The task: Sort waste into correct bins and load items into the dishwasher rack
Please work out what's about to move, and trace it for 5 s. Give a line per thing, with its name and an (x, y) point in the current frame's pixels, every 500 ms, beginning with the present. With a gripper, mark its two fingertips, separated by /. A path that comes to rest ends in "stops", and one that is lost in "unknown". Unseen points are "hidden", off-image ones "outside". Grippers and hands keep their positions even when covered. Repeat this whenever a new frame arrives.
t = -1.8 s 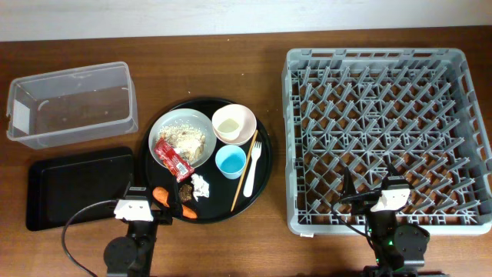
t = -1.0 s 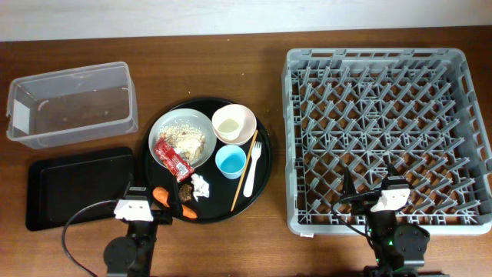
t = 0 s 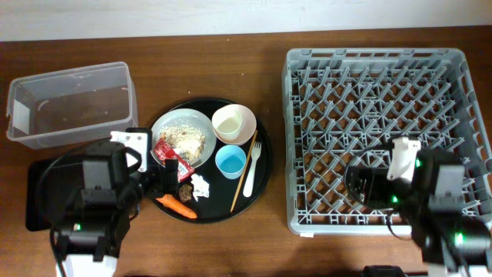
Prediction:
red wrapper: (173, 160) (173, 160) (172, 135) (129, 117) (96, 109) (94, 108) stops
crumpled white napkin: (200, 186) (200, 186) (200, 186) (200, 186) (200, 186) (200, 186) (200, 186) (200, 186) hidden hidden (116, 105)
robot's left gripper: (134, 162)/(176, 162) (156, 162)/(191, 154) (176, 160)/(176, 160) (98, 91)/(98, 91) (137, 118)/(150, 112) (187, 195)/(204, 192) (194, 201)/(203, 199) (196, 200)/(196, 200) (109, 90)/(109, 90) (93, 99)/(110, 89) (204, 121)/(222, 119)

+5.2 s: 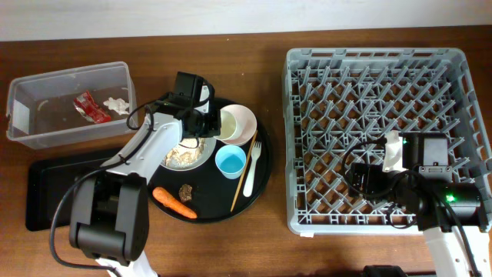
white cup: (226, 125) (257, 135) (288, 145) (293, 151) (304, 148) (341, 158) (356, 163) stops
blue cup: (231, 162) (231, 162) (231, 162) (231, 162) (231, 162) (231, 162) (231, 162) (231, 162) (228, 148) (221, 114) (281, 138)
robot's left gripper: (215, 127)/(216, 127) (254, 118)/(254, 118) (280, 139)/(280, 139) (287, 144)/(287, 144) (240, 142)/(253, 144) (174, 149)/(190, 147) (183, 150)/(200, 149) (181, 150)/(203, 148) (214, 162)/(223, 162) (207, 116)/(207, 116) (268, 136)/(268, 136)
robot's right gripper: (348, 176)/(387, 180) (343, 158)/(374, 157) (305, 176)/(305, 141) (306, 168)/(306, 146) (309, 158)/(319, 148) (433, 148)/(461, 166) (355, 145)/(358, 145) (367, 166)/(377, 167) (367, 143)/(401, 146) (347, 140)/(378, 143) (288, 156)/(290, 132)

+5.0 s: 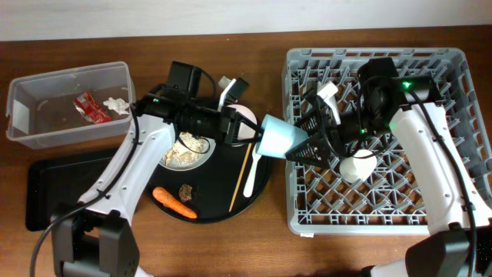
blue cup: (281, 138) (284, 142) (304, 146) (427, 164) (395, 165) stops
pink bowl: (234, 125) (234, 125) (234, 125) (234, 125) (234, 125) (234, 125) (234, 125) (234, 125) (343, 107) (478, 83) (448, 80)
robot's left gripper: (268, 136)/(268, 136) (272, 137)/(272, 137) (253, 140)/(259, 139) (207, 144)/(215, 142) (206, 144)/(214, 142) (195, 149)/(205, 147) (146, 160)/(159, 154) stops
robot's right gripper: (288, 156)/(290, 132) (289, 157)/(291, 139) (307, 156)/(316, 148) (417, 161)/(440, 171) (388, 155)/(424, 174) (347, 147)/(377, 151) (244, 110)/(274, 96) (243, 121)/(259, 116) (278, 96)/(278, 96) (483, 90)/(483, 90) (417, 107)/(428, 107)

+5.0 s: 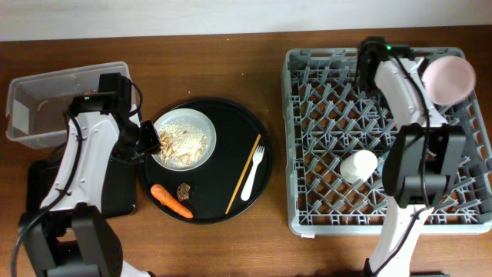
pink bowl: (448, 80) (451, 77) (455, 77) (456, 77) (456, 78) hidden hidden hidden hidden (387, 110) (387, 110)
robot's right gripper: (417, 107)/(428, 107) (424, 89)/(435, 94) (472, 88)/(481, 99) (466, 94)/(474, 104) (461, 91)/(462, 91) (448, 72)/(449, 72) (414, 95)/(417, 95) (358, 117)/(395, 115) (261, 141)/(299, 137) (233, 169)/(255, 169) (234, 168)/(249, 169)

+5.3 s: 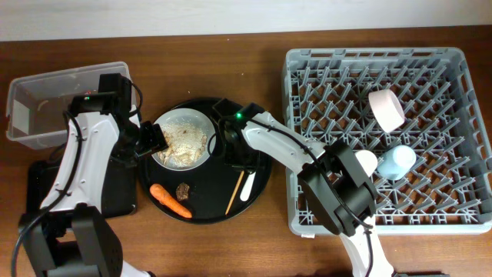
wooden chopstick: (243, 174) hidden hidden (300, 167) (297, 165) stops
white plastic fork: (252, 173) (253, 166) (254, 165) (254, 165) (254, 165) (254, 165) (254, 165) (254, 163) (255, 161) (267, 154) (292, 160)
grey plate with food scraps: (182, 139) (176, 151) stops
carrot: (170, 201) (183, 214) stops
brown food lump: (182, 192) (192, 201) stops
robot's left gripper: (138, 164)/(165, 150) (137, 164)/(165, 150) (137, 164)/(165, 151) (137, 164)/(165, 151) (239, 142)/(267, 144) (240, 151)/(268, 152) (241, 150)/(262, 150) (244, 149)/(254, 149) (245, 152)/(252, 152) (268, 130)/(276, 130) (309, 144)/(311, 145)
robot's right gripper: (241, 170)/(245, 170) (239, 154)/(240, 154) (313, 145)/(313, 145) (304, 149)/(318, 149) (424, 155)/(443, 165) stops

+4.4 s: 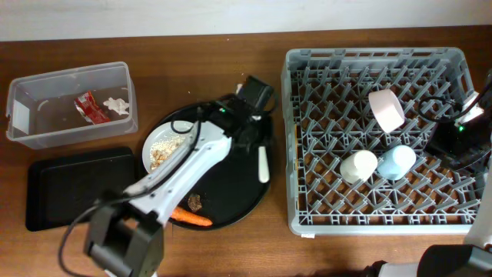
white plastic fork: (262, 152) (287, 159) (311, 165) (321, 168) stops
grey plate with food scraps: (177, 152) (177, 152) (177, 152) (177, 152) (177, 152) (174, 159) (169, 156) (147, 155) (118, 165) (101, 182) (100, 166)
carrot: (186, 215) (186, 215) (186, 215) (186, 215) (186, 215) (194, 218) (198, 221) stops
robot's left gripper: (255, 138)/(262, 138) (304, 142)/(307, 142) (292, 150)/(295, 151) (163, 141)/(170, 138) (203, 150)/(213, 147) (208, 157)/(213, 156) (203, 155)/(203, 155) (194, 152)/(194, 152) (152, 143)/(152, 143) (135, 164)/(135, 164) (136, 143)/(136, 143)
robot's right gripper: (421, 153)/(440, 163) (421, 153)/(440, 163) (421, 153)/(440, 163) (391, 142)/(414, 151) (368, 143)/(396, 149) stops

